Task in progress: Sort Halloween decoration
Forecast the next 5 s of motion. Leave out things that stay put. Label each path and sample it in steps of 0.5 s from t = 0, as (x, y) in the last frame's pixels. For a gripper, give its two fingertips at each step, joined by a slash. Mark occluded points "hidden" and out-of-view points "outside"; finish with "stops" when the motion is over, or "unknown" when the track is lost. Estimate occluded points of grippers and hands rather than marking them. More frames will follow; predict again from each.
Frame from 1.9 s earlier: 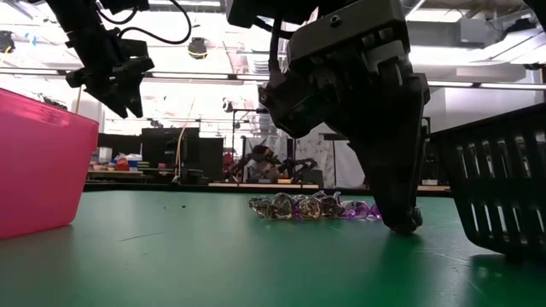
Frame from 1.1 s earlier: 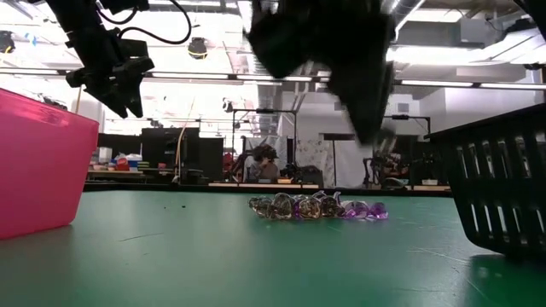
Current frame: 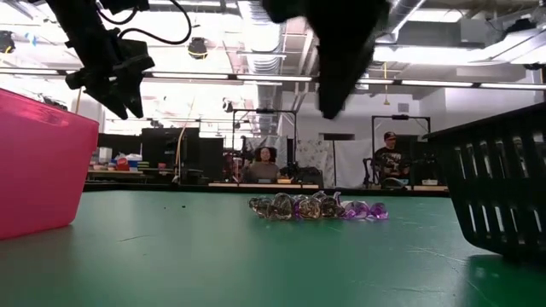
purple translucent ornament: (377, 211) (377, 211) (377, 211) (374, 211) (355, 188) (269, 108) (174, 41) hidden hidden hidden hidden
smoky translucent ornament: (262, 206) (262, 206) (262, 206) (262, 206) (262, 206) (262, 206) (262, 206) (262, 206) (262, 206) (270, 206) (277, 206)
smoky translucent ornament: (282, 206) (282, 206) (282, 206) (282, 206) (282, 206) (282, 206) (282, 206) (282, 206) (282, 206) (297, 206) (308, 206)
smoky translucent ornament: (309, 208) (309, 208) (309, 208) (309, 208) (309, 208) (309, 208) (309, 208) (309, 208) (309, 208) (328, 210) (343, 212)
purple translucent ornament: (301, 209) (301, 209) (301, 209) (301, 209) (301, 209) (301, 209) (301, 209) (301, 209) (301, 209) (310, 209) (316, 209)
robot's right gripper: (326, 113)/(331, 119) (372, 187)/(372, 188) (380, 200)/(374, 200) (392, 230)/(386, 228) (379, 211)/(379, 211) (274, 91)/(274, 92) (126, 52)/(126, 53) (21, 41)/(30, 52) (207, 93)/(211, 112) (246, 187)/(248, 189) (262, 215)/(263, 213)

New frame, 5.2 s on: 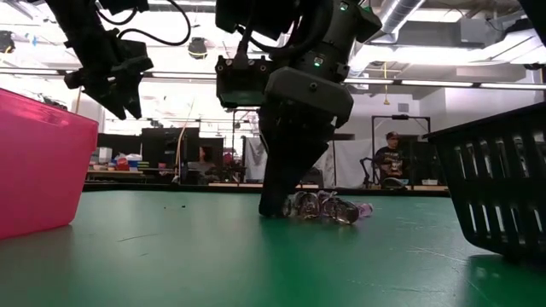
smoky translucent ornament: (277, 206) hidden (270, 206) (270, 206) (270, 206) (270, 206) (301, 147) hidden hidden hidden hidden
robot's right gripper: (264, 215)/(265, 213) (258, 181)/(258, 181) (304, 128)/(294, 140) (269, 191)/(265, 193) (270, 219)/(264, 217) (269, 222)/(267, 220) (293, 157)/(290, 161) outside/(489, 12) outside (367, 95)/(357, 111) (298, 148)/(304, 152)

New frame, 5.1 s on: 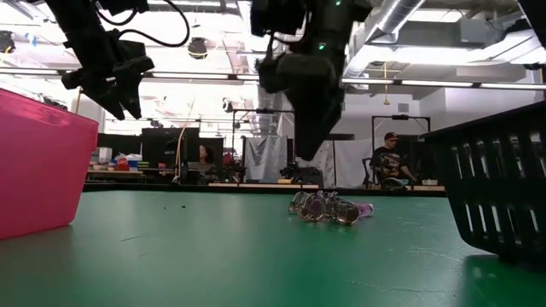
black plastic basket: (497, 181) (497, 181) (497, 181) (497, 181) (497, 181) (497, 181) (497, 181) (497, 181) (497, 181) (494, 181) (485, 179)
robot's right gripper: (297, 158)/(304, 161) (312, 210)/(318, 209) (311, 216)/(314, 216) (314, 182)/(315, 183) (490, 108)/(492, 117) outside outside outside outside outside outside/(532, 115)

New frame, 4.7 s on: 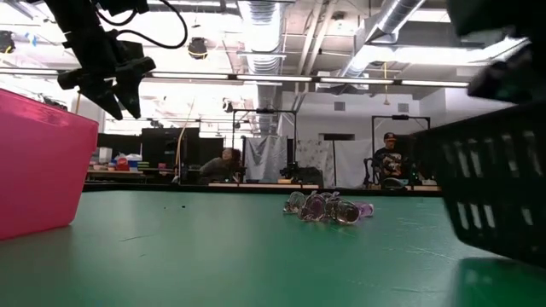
black plastic basket: (492, 181) (480, 178) stops
smoky translucent ornament: (295, 203) (295, 203) (295, 203) (295, 203) (295, 203) (322, 203) (325, 203) (325, 203) (325, 203) (325, 203) (324, 178)
robot's right gripper: outside outside/(540, 96) outside/(543, 36) (324, 89)/(322, 110) (279, 169)/(276, 174) (300, 201)/(295, 201) (309, 182)/(303, 183) (330, 205)/(323, 204) (317, 203)/(311, 201) (321, 218)/(316, 216) (317, 200)/(313, 199)

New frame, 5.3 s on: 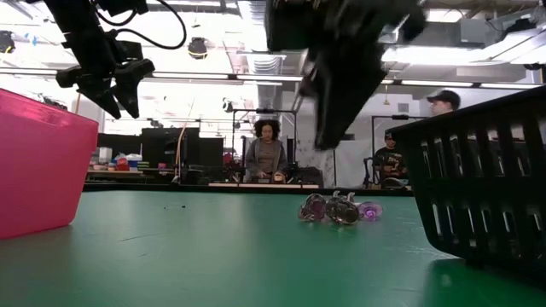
smoky translucent ornament: (312, 208) (312, 208) (312, 208) (312, 208) (314, 209) (317, 209) (322, 187) (356, 101) hidden hidden hidden
robot's right gripper: (328, 147)/(322, 150) outside/(493, 65) (501, 39)/(427, 88) (303, 114)/(292, 124) (307, 193)/(293, 193) (326, 222)/(313, 219) (314, 207)/(307, 205) (416, 69)/(399, 84) outside (361, 93)/(367, 119) (337, 157)/(361, 169)

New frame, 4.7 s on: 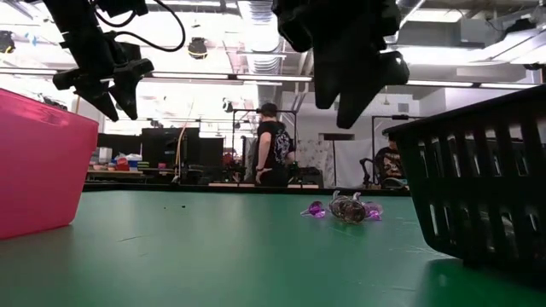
smoky translucent ornament: (352, 212) (352, 212) (352, 212) (352, 212) (363, 191) (404, 106) hidden hidden hidden hidden hidden
smoky translucent ornament: (340, 207) (337, 207) (333, 207) (329, 207) (329, 207) (329, 207) (329, 207) (329, 207) (331, 207) (335, 208) (339, 208)
robot's right gripper: (324, 105)/(345, 126) (340, 164)/(364, 172) (335, 185)/(362, 190) (334, 226)/(361, 226) (342, 226)/(353, 226) (449, 35)/(453, 61) outside (351, 119)/(339, 131) (318, 187)/(309, 187) (340, 224)/(329, 221) (344, 228)/(339, 226)

